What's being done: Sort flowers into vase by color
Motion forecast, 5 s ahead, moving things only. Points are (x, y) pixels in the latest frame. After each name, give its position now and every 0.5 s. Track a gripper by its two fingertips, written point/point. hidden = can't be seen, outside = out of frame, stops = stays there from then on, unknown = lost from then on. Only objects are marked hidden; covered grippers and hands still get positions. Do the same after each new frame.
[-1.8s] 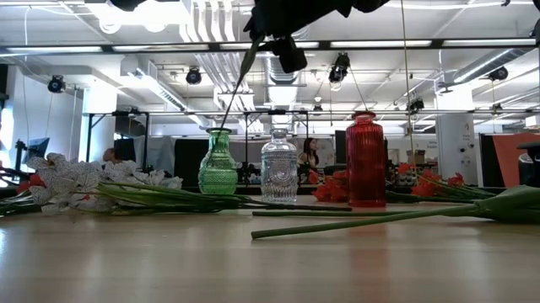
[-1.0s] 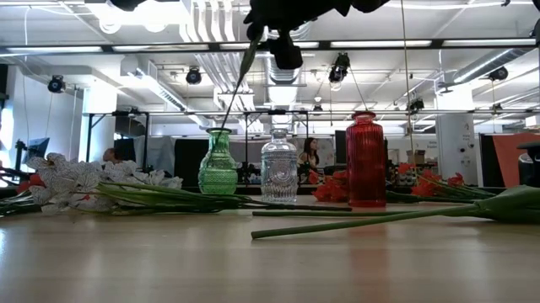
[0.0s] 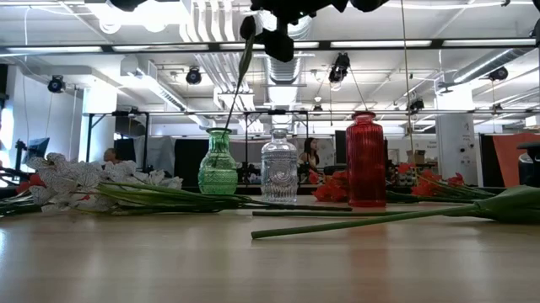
dark tulip with green leaves: (239, 77) (237, 74) (235, 76) (235, 75) (235, 74) (235, 77) (236, 80) (237, 87) stops
robot's right gripper: (251, 39)/(252, 9) (247, 37)/(258, 13) (245, 42)/(259, 24) (242, 42)/(261, 32) (242, 40)/(264, 39) (243, 48)/(266, 52) (243, 49)/(268, 58) (248, 67)/(274, 77) (255, 72)/(281, 78) (262, 64)/(287, 69) (267, 63)/(292, 68)

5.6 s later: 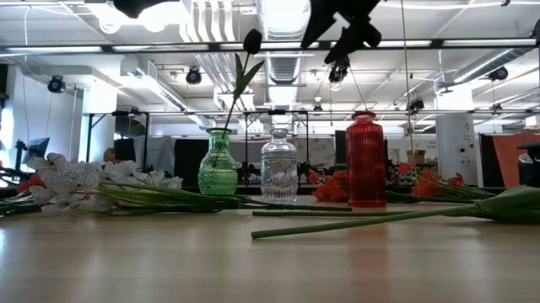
red flower sprig: (24, 194) (24, 194) (24, 194) (24, 194) (24, 194) (24, 194) (24, 194) (24, 194) (24, 194) (24, 194) (51, 194)
white speckled flower sprig: (131, 191) (131, 191) (131, 191) (131, 191) (131, 191) (131, 191) (131, 191) (131, 191) (131, 191) (131, 191) (142, 191)
robot's left gripper: outside outside outside (181, 35)/outside (154, 58)/(142, 10) (100, 89)/(97, 45) (27, 120)/(40, 86) outside outside outside outside
robot's right gripper: (302, 48)/(324, 62) (367, 70)/(389, 76) (407, 76)/(425, 79) (413, 53)/(424, 60) (449, 26)/(452, 48) (482, 8)/(479, 40) (476, 12)/(466, 41) (476, 11)/(464, 40) (477, 11)/(463, 40) (476, 11)/(463, 40) (472, 3)/(456, 37)

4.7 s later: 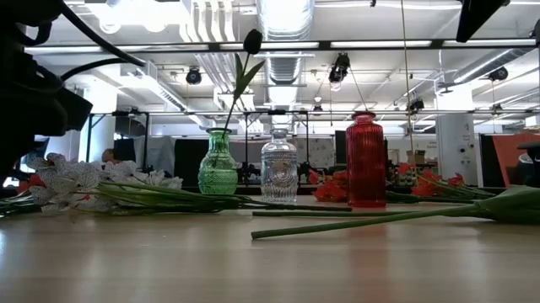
red flower sprig: (24, 194) (70, 195) (90, 191) (92, 185) (100, 157) (103, 131) (111, 103) (187, 41) (232, 3) hidden hidden
white speckled flower sprig: (131, 191) (149, 191) (157, 191) stops
robot's left gripper: outside outside outside outside outside outside outside (25, 26)/(25, 26) outside outside outside
robot's right gripper: (476, 10)/(462, 40) (472, 3)/(456, 37) (462, 7)/(449, 37) (461, 7)/(448, 37) (449, 9)/(440, 35) outside/(428, 28) outside/(425, 27) outside/(412, 23) outside/(380, 19) (351, 1)/(360, 24) outside

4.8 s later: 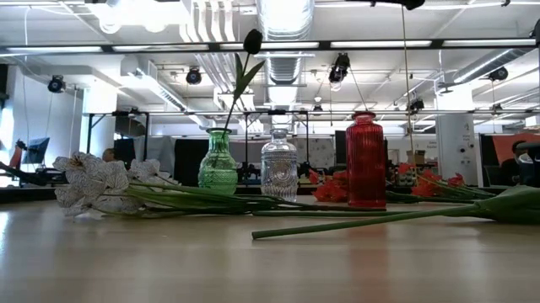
red flower sprig: hidden (160, 20) (189, 25) (220, 30) (239, 26) (259, 24) (261, 25) (257, 27) (259, 27) (270, 28) (284, 37)
robot's left gripper: outside outside outside outside outside outside outside outside (265, 5)/outside (256, 30)/(260, 11) (228, 70)/(233, 63)

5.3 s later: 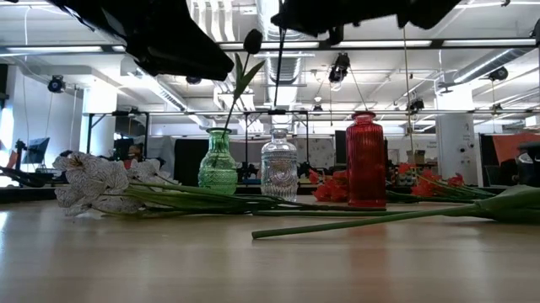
red flower sprig: (281, 44) (283, 50) (284, 53) (284, 55) (284, 56) (285, 56) (285, 58) (286, 59) stops
robot's left gripper: (225, 75)/(231, 68) (225, 76)/(231, 68) (225, 77)/(231, 68) (225, 77)/(231, 68) (225, 77)/(231, 68) (225, 77)/(231, 68) (225, 77)/(231, 68) (225, 77)/(231, 68) (225, 77)/(231, 68) (226, 74)/(233, 64) (251, 13)/outside
robot's right gripper: (272, 21)/(273, 22) (275, 48)/(277, 49) (276, 54)/(277, 55) (276, 57)/(277, 58) (276, 57)/(278, 58) (276, 58)/(278, 59) (277, 63)/(278, 64) (277, 63)/(278, 64) (277, 68)/(278, 68) stops

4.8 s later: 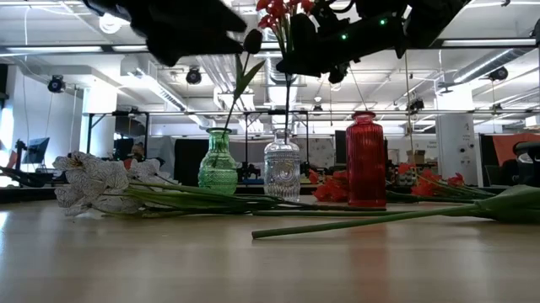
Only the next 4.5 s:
robot's left gripper: (242, 45)/(243, 27) (250, 13)/outside (264, 20)/outside (266, 16)/outside (254, 18)/outside (243, 18)/outside (240, 22)/(236, 1) (237, 23)/(234, 4) (237, 24)/(234, 6) (237, 25)/(235, 11)

